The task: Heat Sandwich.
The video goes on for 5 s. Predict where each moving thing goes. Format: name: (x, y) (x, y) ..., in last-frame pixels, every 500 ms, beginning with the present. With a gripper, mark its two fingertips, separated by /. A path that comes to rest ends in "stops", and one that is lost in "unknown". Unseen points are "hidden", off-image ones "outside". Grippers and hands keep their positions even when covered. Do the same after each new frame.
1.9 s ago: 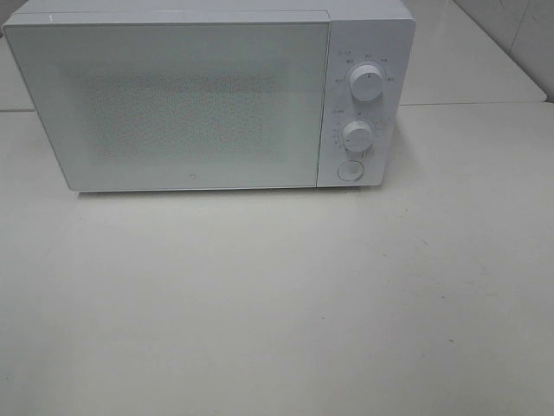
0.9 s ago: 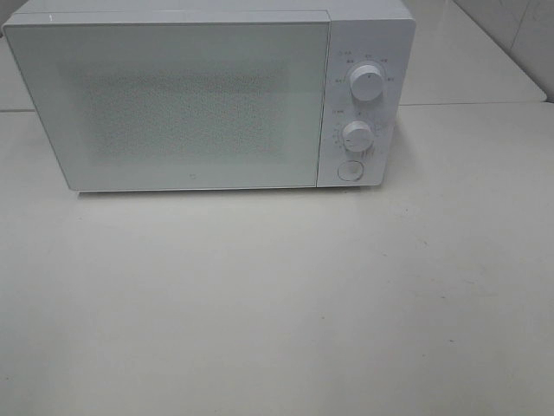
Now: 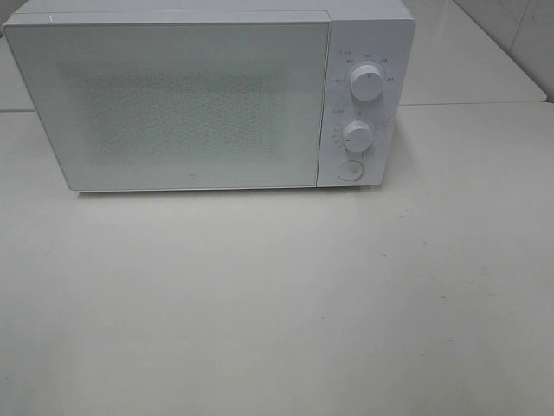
black robot gripper: outside outside outside outside (521, 97)/(538, 99) (460, 132)/(477, 133) (399, 166)/(415, 168) (353, 191)/(368, 193) (369, 180)/(382, 185) (380, 191)/(382, 204) (365, 191)/(367, 204)

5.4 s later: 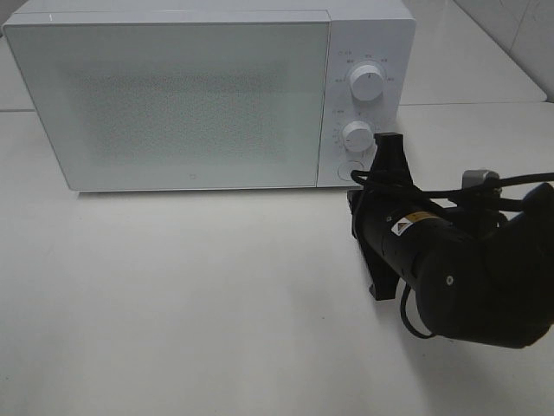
white microwave door: (177, 104) (177, 104) (177, 104) (177, 104) (177, 104) (177, 104) (177, 112) (140, 166) (80, 194) (67, 199) (67, 199)
black robot gripper: (353, 191)/(355, 204) (351, 177)/(352, 189) (349, 166)/(350, 177) (348, 166)/(349, 176) (348, 166)/(349, 176) (348, 166)/(349, 176) (347, 165)/(348, 174) (347, 165)/(348, 174) (347, 165)/(348, 174) (349, 158)/(350, 169) (343, 162)/(340, 173)

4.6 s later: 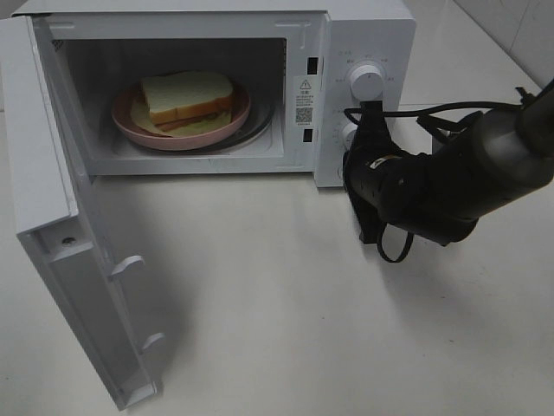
black robot gripper: (350, 156)/(351, 167) (342, 164)/(338, 175) (334, 207)/(325, 214) (346, 249)/(335, 251) (364, 275)/(350, 272) (379, 287)/(367, 288) (392, 289)/(386, 299) (356, 228)/(351, 237) (294, 196)/(291, 205) (252, 172)/(249, 181) (225, 165)/(226, 178)

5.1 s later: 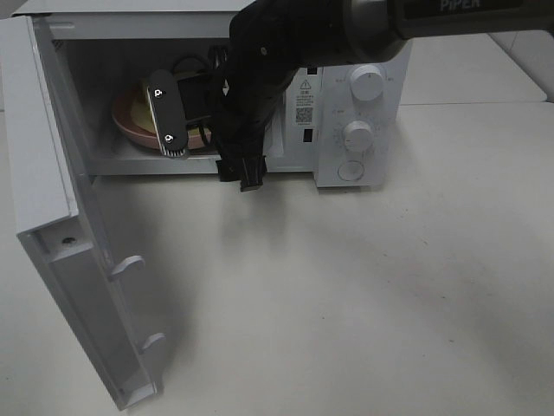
pink plate: (181, 115) (181, 115) (181, 115) (181, 115) (182, 117) (183, 119) (186, 121) (192, 126) (204, 132) (210, 137) (233, 149)
sandwich: (183, 104) (183, 104) (183, 104) (184, 104) (184, 106) (185, 107) (187, 111) (193, 117) (203, 122) (208, 126) (232, 138)
black robot gripper: (222, 165)/(222, 178) (205, 154)/(205, 171) (192, 142)/(191, 164) (190, 140)/(188, 166) (191, 141)/(190, 161) (192, 142)/(191, 157) (196, 144)/(196, 155) (209, 149)/(208, 160) (229, 155)/(229, 166) (242, 161)/(242, 172) (270, 178)/(271, 188)

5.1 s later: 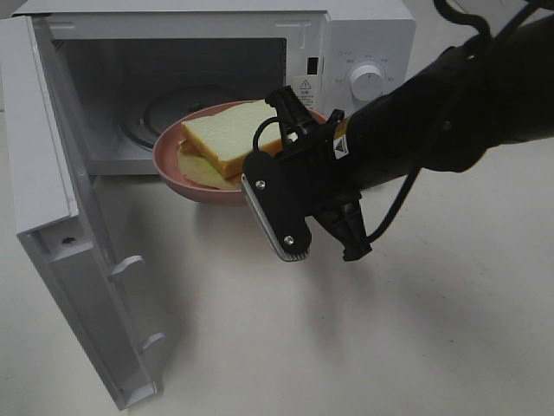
pink plate: (241, 153) (272, 159) (305, 165) (353, 176) (404, 188) (453, 194) (501, 183) (552, 159) (552, 156) (552, 173) hidden
sandwich: (240, 142) (269, 150) (301, 154) (350, 164) (403, 176) (452, 183) (499, 172) (552, 150) (552, 143) hidden hidden
black robot gripper: (279, 183)/(280, 193) (308, 196)/(310, 207) (336, 208)/(344, 222) (388, 226)/(400, 244) (446, 245)/(461, 269) (490, 252)/(505, 280) (512, 245)/(524, 274) outside outside (552, 218)/(552, 235) (552, 242)/(552, 260)

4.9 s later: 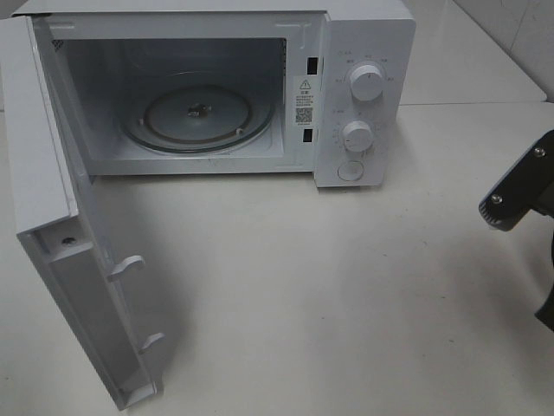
black robot gripper: (552, 238)/(552, 256) (552, 259)/(552, 277) (546, 274)/(541, 292) (540, 280)/(531, 302) (538, 281)/(524, 309) (533, 273)/(509, 307) (530, 265)/(498, 302) outside outside outside outside

